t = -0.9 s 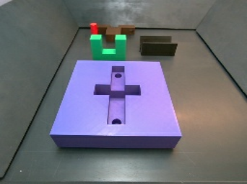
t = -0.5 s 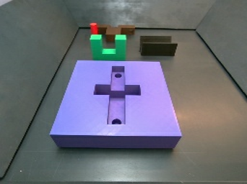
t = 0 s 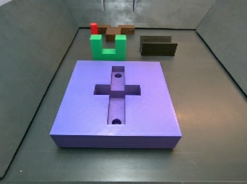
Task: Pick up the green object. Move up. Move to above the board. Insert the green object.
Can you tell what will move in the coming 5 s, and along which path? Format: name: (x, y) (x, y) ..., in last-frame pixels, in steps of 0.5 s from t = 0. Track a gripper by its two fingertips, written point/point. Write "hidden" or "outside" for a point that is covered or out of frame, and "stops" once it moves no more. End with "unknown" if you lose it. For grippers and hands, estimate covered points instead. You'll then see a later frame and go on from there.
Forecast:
green U-shaped block: (108, 48) (108, 48) (108, 48) (108, 48) (108, 48) (108, 48) (108, 48) (108, 48) (108, 48) (107, 40) (106, 28)
gripper: (133, 10)/(104, 10) (138, 24)/(108, 25) (137, 35)/(108, 35) (136, 43)/(109, 43) (137, 47)/(109, 47) (135, 49)/(108, 48) (136, 49)/(109, 48) (127, 49)/(115, 48) (126, 48)/(114, 48) (125, 49)/(113, 49) (126, 36)/(113, 35)

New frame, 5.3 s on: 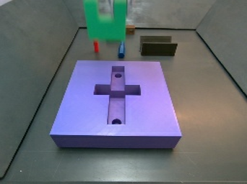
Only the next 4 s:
green U-shaped block: (105, 20) hidden hidden hidden (120, 18) (130, 44) (123, 59) (116, 68) (117, 73)
gripper: (127, 11)/(112, 11) outside outside outside (158, 14)/(136, 15) (161, 38)/(140, 39) (151, 56)/(132, 57) (142, 63)/(123, 64) (144, 69)/(126, 69)

